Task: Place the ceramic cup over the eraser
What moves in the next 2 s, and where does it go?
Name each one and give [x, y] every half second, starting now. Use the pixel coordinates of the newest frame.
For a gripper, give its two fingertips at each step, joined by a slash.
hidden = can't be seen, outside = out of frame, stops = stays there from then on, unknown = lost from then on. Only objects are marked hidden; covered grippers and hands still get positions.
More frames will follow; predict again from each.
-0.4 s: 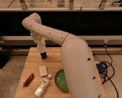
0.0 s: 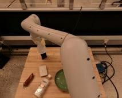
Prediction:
white ceramic cup: [42, 48] [42, 50] [43, 52] [43, 53] [43, 55]
robot gripper: [37, 46]/[45, 45] [38, 48]/[45, 47] [38, 50]/[46, 49] [38, 51]/[46, 50] [39, 53]/[46, 52]

